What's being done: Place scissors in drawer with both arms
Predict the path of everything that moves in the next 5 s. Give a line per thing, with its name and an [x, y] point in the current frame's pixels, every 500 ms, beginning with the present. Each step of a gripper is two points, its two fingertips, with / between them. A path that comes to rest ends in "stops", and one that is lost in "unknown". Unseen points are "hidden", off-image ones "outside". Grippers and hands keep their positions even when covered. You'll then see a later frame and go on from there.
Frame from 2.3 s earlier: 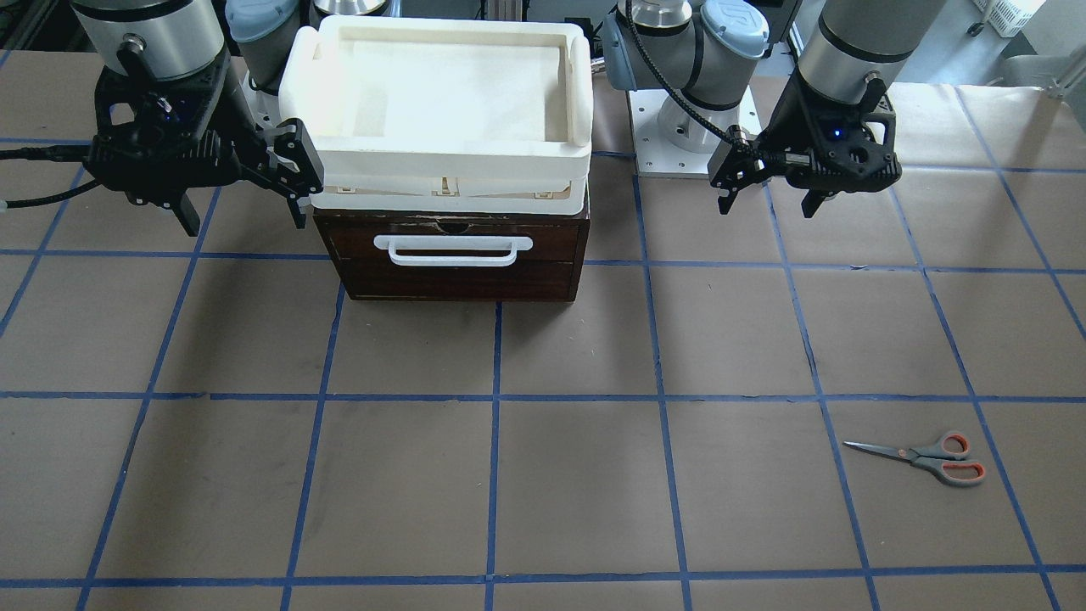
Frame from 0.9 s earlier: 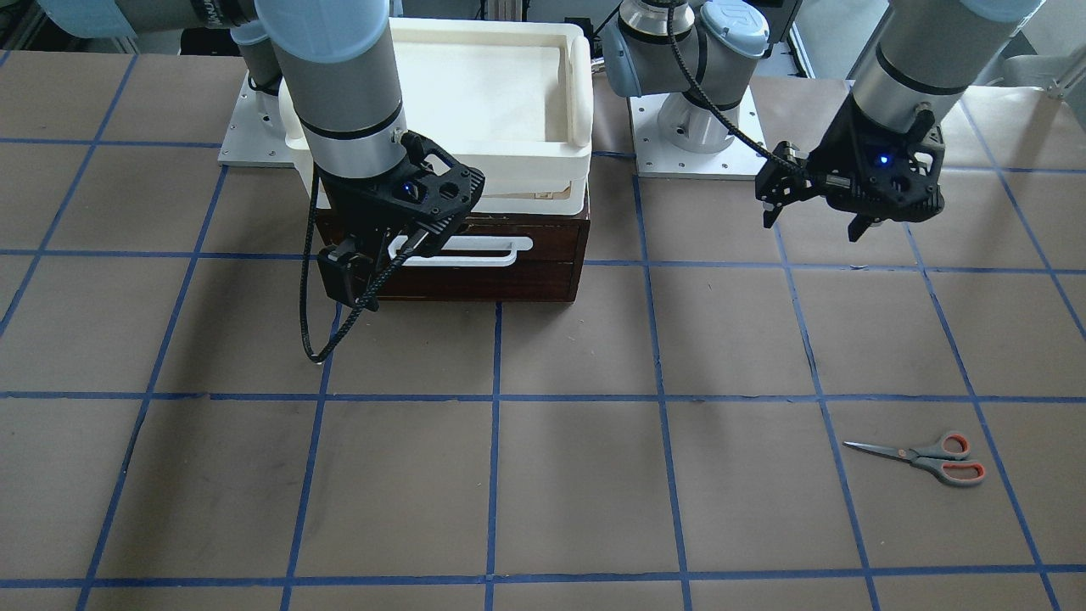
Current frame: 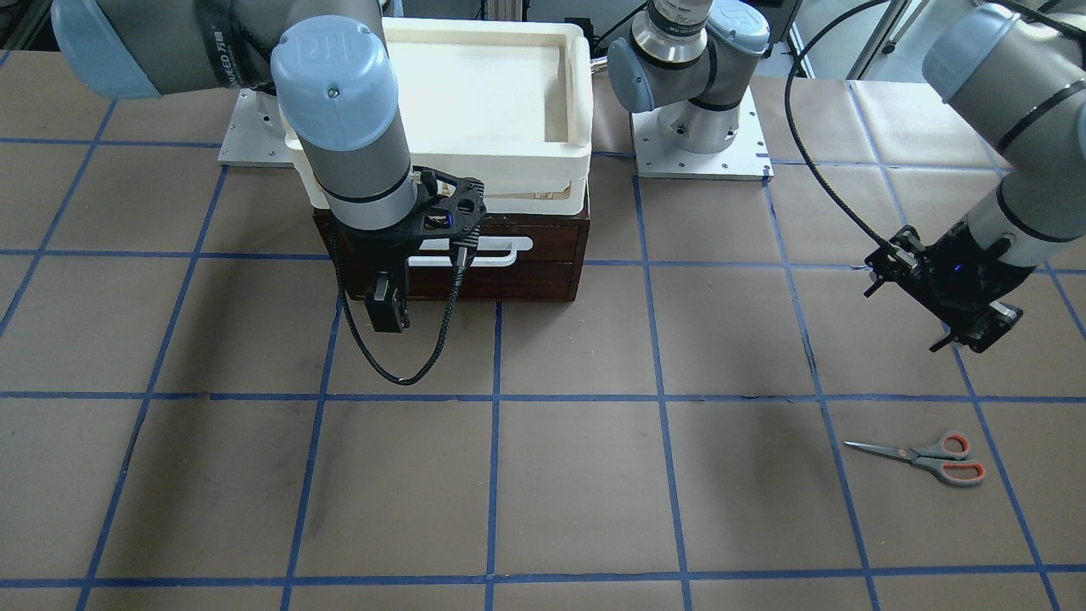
scissors with orange-grey handles: [928, 457] [928, 457] [928, 457] [928, 457] [928, 457] [933, 463] [939, 470] [942, 465] [935, 443] [921, 416] [910, 395]
robot's left gripper: [927, 345]/[867, 296] [949, 414]/[902, 357] [947, 467]/[913, 407] [937, 493]/[914, 432] [933, 502]/[914, 442] [927, 495]/[914, 453] [929, 486]/[924, 466] [940, 484]/[935, 463] [936, 457]/[931, 435] [922, 423]/[915, 400] [909, 410]/[901, 387]
robot's right gripper: [411, 252]/[400, 318] [433, 261]/[427, 329] [438, 259]/[436, 326] [452, 248]/[450, 314] [452, 244]/[450, 308] [449, 241]/[448, 304] [448, 240]/[447, 303] [449, 245]/[449, 308] [451, 251]/[451, 315] stops

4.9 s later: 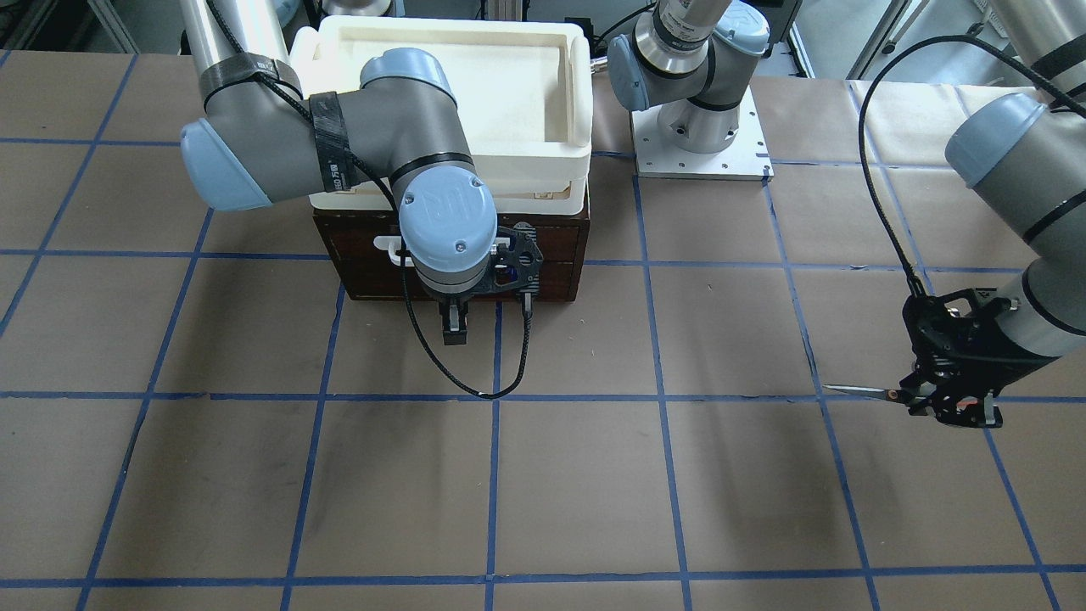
scissors with orange-grey handles: [910, 395] [910, 392] [910, 392] [910, 392] [910, 392] [909, 392] [907, 391] [904, 390] [901, 390] [849, 384] [767, 374]
wooden drawer with white handle: [455, 207] [455, 215] [455, 227] [455, 240] [455, 261] [455, 279] [455, 292] stops
robot's left gripper: [911, 413]/[903, 390] [909, 407]/[901, 383] [910, 406]/[901, 383] [910, 406]/[902, 382] [910, 406]/[901, 382] [910, 405]/[901, 382] [907, 404]/[898, 381] [905, 405]/[896, 381] [903, 405]/[895, 382] [872, 406]/[865, 383] [770, 397]/[764, 373]
robot's right gripper: [451, 255]/[452, 318] [455, 269]/[456, 333] [458, 288]/[460, 353] [455, 306]/[455, 372] [449, 331]/[448, 399] [450, 363]/[448, 432] [451, 378]/[448, 449] [447, 381]/[443, 452] [438, 374]/[431, 448] [352, 306]/[325, 385] [289, 246]/[240, 322]

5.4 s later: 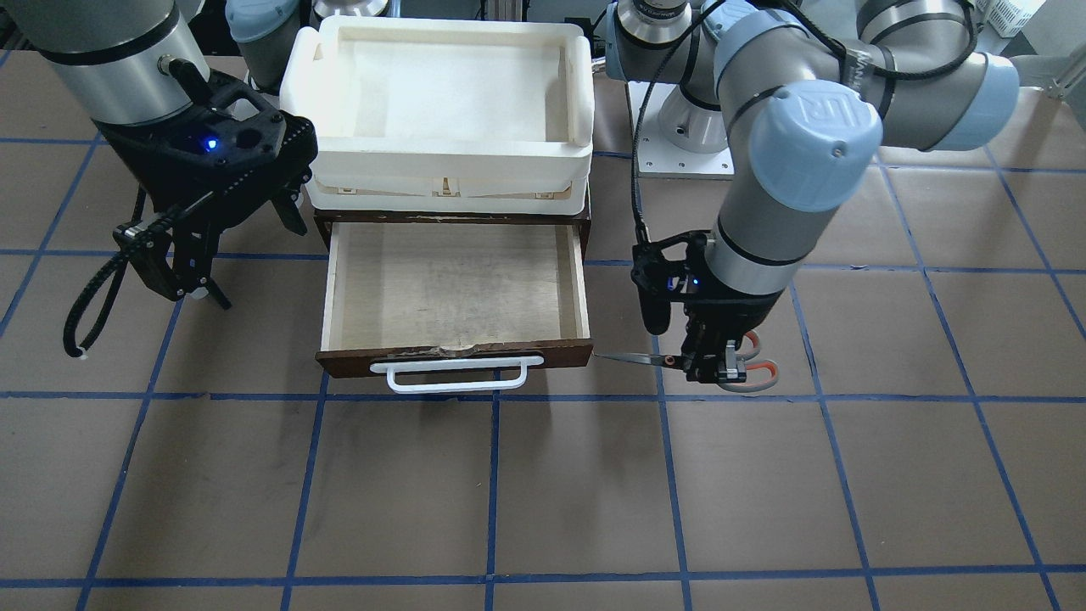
scissors with orange-grey handles: [699, 365] [615, 329] [574, 312] [538, 297] [510, 290] [512, 312] stops
robot's left gripper: [690, 377]/[686, 353] [609, 346]/[608, 323] [537, 315]/[539, 294] [504, 297]/[508, 278] [497, 295]/[502, 275] [491, 304]/[503, 260] [517, 294]/[514, 246] [644, 292]/[583, 253] [795, 281]/[707, 264] [834, 267]/[752, 261] [809, 249]/[730, 246]
robot's right gripper: [298, 233]/[225, 299] [302, 218]/[208, 263] [305, 190]/[209, 221] [318, 182]/[225, 203] [320, 180]/[229, 199] [320, 179]/[229, 199] [320, 179]/[228, 199] [318, 176]/[226, 196] [313, 179]/[219, 197] [311, 189]/[216, 201] [307, 202]/[210, 210]

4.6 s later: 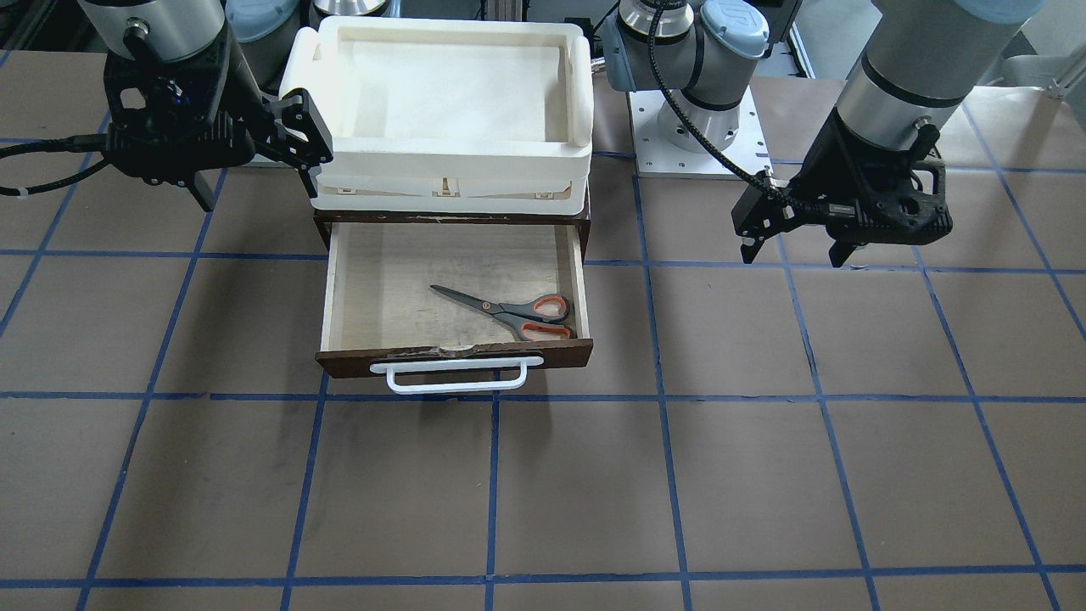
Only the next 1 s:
robot's left gripper: [827, 264]/[746, 260] [804, 246]/[725, 242] [796, 244]/[717, 240]

